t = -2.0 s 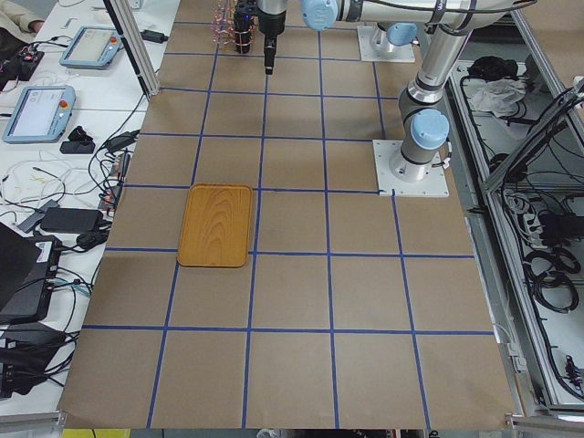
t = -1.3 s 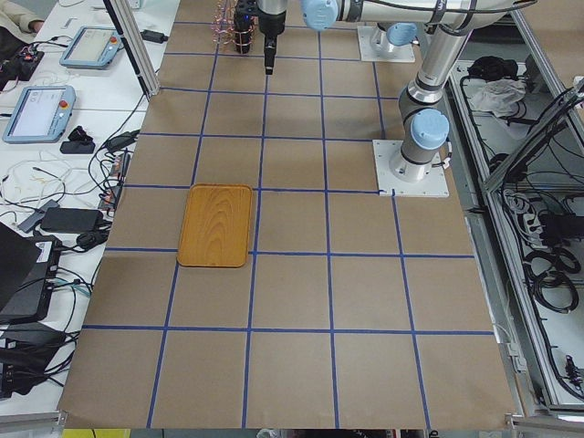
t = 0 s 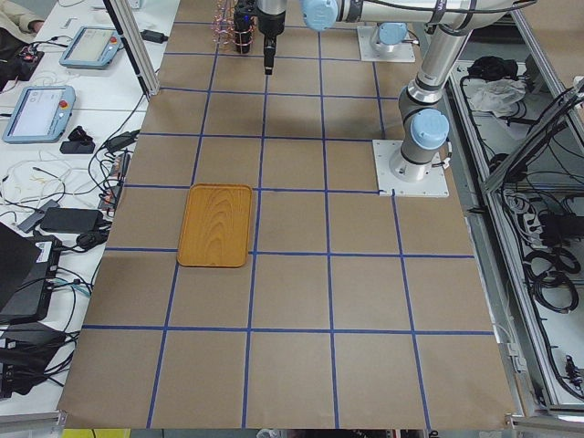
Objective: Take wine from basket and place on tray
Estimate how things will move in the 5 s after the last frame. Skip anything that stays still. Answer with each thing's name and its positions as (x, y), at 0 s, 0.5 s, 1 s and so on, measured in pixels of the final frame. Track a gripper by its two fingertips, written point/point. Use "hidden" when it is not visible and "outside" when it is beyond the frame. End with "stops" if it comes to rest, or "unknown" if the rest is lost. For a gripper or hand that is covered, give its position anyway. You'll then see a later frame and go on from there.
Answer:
dark wine bottle: hidden hidden hidden hidden hidden hidden hidden hidden (291, 22) (298, 43) (305, 65)
robot's right gripper: outside outside outside outside outside outside outside outside outside (294, 18)/(296, 12) (306, 43)/(308, 38)

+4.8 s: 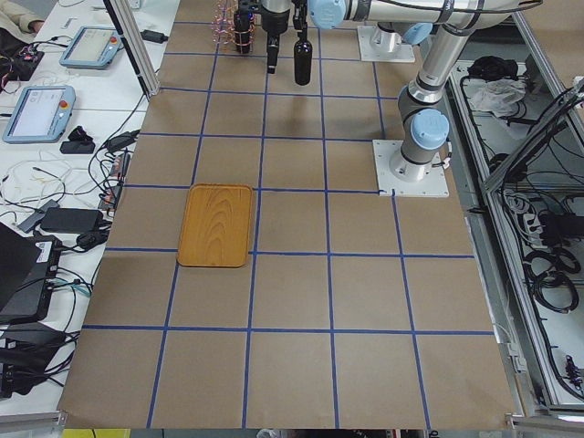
dark wine bottle: (303, 60) (308, 71) (313, 81) (315, 87) (315, 92) stops
robot's left gripper: (271, 73)/(272, 54) (272, 74)/(273, 56) (271, 76)/(274, 57) (273, 76)/(276, 58) (272, 77)/(275, 59) (272, 80)/(275, 61) (273, 82)/(278, 63) (276, 83)/(280, 65) (277, 84)/(282, 66) (282, 73)/(285, 54) (298, 59)/(300, 41)
robot's right gripper: (300, 32)/(302, 26) (310, 52)/(311, 46) (312, 58)/(314, 52) (314, 62)/(316, 57) (313, 67)/(315, 62) (312, 70)/(314, 65) (312, 71)/(314, 63) (310, 70)/(316, 54) (299, 45)/(303, 30) (288, 2)/outside outside

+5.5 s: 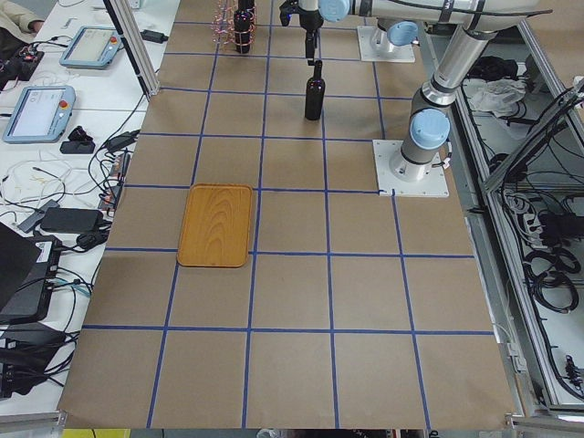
dark wine bottle: (315, 96) (315, 96) (315, 96) (315, 96) (316, 96) (311, 97) (290, 101) (268, 106) (246, 143) (223, 180) (214, 193)
robot's left gripper: (311, 65)/(313, 48) (313, 76)/(315, 60) (313, 77)/(316, 63) (314, 77)/(316, 64) (317, 77)/(319, 66) (320, 75)/(321, 69) (305, 67)/(306, 61) (270, 84)/(272, 77) (241, 119)/(243, 111) (222, 159)/(225, 151) (216, 187)/(219, 178)

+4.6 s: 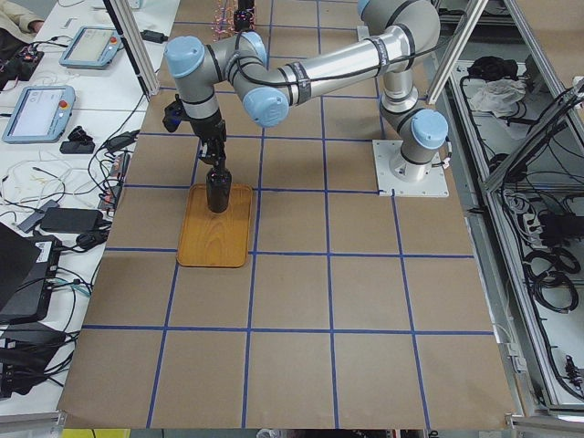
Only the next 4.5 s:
dark wine bottle: (218, 188) (213, 195) (209, 202) (204, 209) stops
robot's left gripper: (220, 167)/(223, 159) (215, 189)/(218, 180) (213, 191)/(216, 182) (211, 193)/(215, 183) (210, 191)/(219, 166) (229, 150)/(233, 126) (242, 94)/(244, 74) (259, 64)/(261, 44) (269, 58)/(272, 39) (275, 63)/(277, 45)

